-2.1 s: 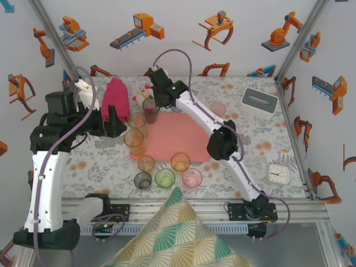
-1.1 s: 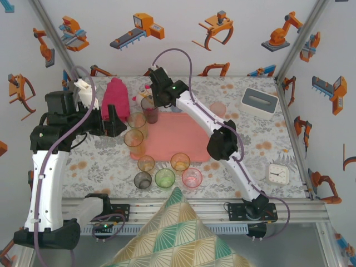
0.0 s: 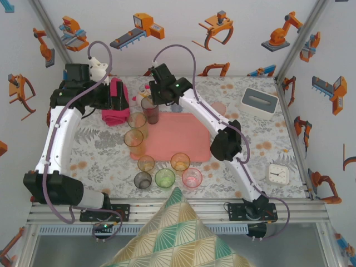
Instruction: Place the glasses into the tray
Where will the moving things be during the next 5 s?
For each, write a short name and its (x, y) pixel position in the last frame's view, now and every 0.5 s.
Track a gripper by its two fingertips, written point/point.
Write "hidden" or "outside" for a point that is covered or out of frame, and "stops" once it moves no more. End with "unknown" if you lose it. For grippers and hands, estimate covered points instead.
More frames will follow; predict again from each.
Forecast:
robot's left gripper: (109, 94)/(128, 96) (124, 82)/(140, 84) (139, 84)/(152, 87) (143, 88)/(151, 90) (143, 90)/(150, 92) (146, 93)/(151, 94) (147, 93)/(149, 94) (147, 93)/(149, 94) (146, 93)/(148, 94) (143, 94)/(145, 94) (139, 94)/(142, 95)
robot's right gripper: (154, 94)/(161, 93) (162, 86)/(170, 85) (189, 101)/(198, 100) (200, 116)/(208, 115) stops

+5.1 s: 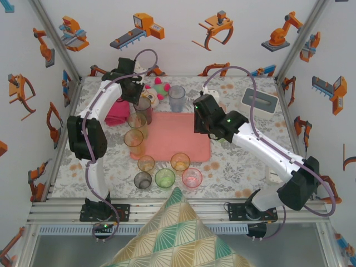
robot's left gripper: (138, 94)/(143, 96) (133, 92)/(146, 97) (124, 79)/(143, 86) (116, 90)/(137, 100) (114, 106)/(135, 116) (114, 102)/(135, 112) (113, 101)/(134, 112) (109, 106)/(130, 117) (108, 105)/(129, 113) stops
robot's right gripper: (198, 117)/(206, 117) (197, 117)/(206, 117) (198, 117)/(207, 117) (202, 117)/(212, 117) (207, 112)/(219, 111) (189, 90)/(204, 91) (190, 83)/(204, 84) (190, 90)/(203, 89) (185, 87)/(198, 86) (180, 83)/(192, 82) (181, 85)/(191, 84)

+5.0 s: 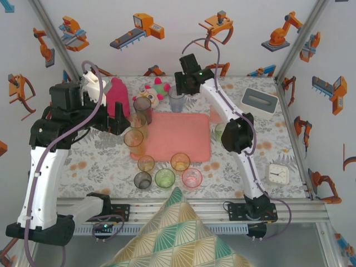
tall pale blue glass: (177, 99) (177, 99) (178, 99) (179, 100) (180, 99) (177, 100) (173, 104) (169, 108) (166, 110) (164, 112) (163, 113)
robot's right gripper: (181, 85)/(191, 84) (183, 86)/(192, 85) (184, 88)/(190, 88) (187, 93)/(190, 93) (187, 91)/(189, 91) (187, 88)/(190, 87) (187, 85)/(189, 85) (175, 99)/(177, 98) (172, 102)/(174, 101) (170, 103)/(172, 103) (168, 103)/(171, 102)

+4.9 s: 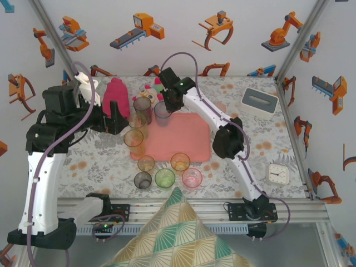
robot's left gripper: (107, 106)/(127, 112) (107, 105)/(127, 111) (107, 105)/(127, 110) (107, 105)/(126, 110) (106, 105)/(126, 110) (104, 105)/(125, 110) (101, 108)/(122, 115) (105, 119)/(125, 127) (106, 124)/(125, 132) (107, 124)/(125, 130) (105, 123)/(124, 127)
robot's right gripper: (168, 104)/(171, 103) (165, 101)/(171, 100) (163, 100)/(171, 98) (162, 100)/(171, 98) (163, 96)/(173, 95) (164, 94)/(173, 92) (173, 89)/(184, 87) (201, 119)/(212, 119) (194, 134)/(204, 134) (185, 141)/(194, 140) (185, 148)/(193, 146)

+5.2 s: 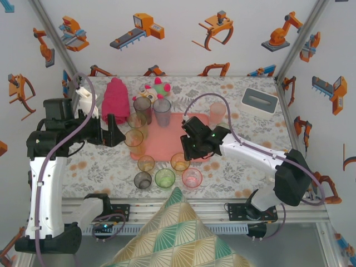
short amber glass: (180, 163) (180, 163) (180, 163) (180, 162) (179, 156) (177, 149) (169, 140) (162, 134) (159, 131) stops
robot's right gripper: (185, 150)/(193, 148) (185, 152)/(191, 150) (184, 150)/(188, 149) (186, 150)/(187, 150) (185, 145)/(186, 144) (184, 136)/(185, 136) (174, 125)/(175, 125) (168, 119)/(169, 119) (166, 118)/(166, 118) stops

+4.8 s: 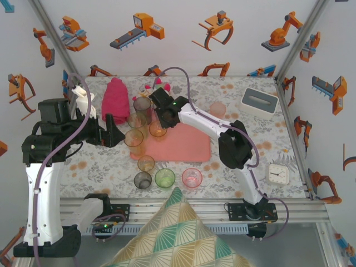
robot's right gripper: (164, 119)/(166, 118) (163, 119)/(168, 118) (163, 119)/(169, 118) (166, 120)/(172, 119) (185, 127)/(191, 126) (209, 127)/(217, 128) (226, 105)/(234, 106) (228, 95)/(235, 96) (225, 96)/(233, 98) (224, 100)/(232, 101) (224, 102)/(230, 102)

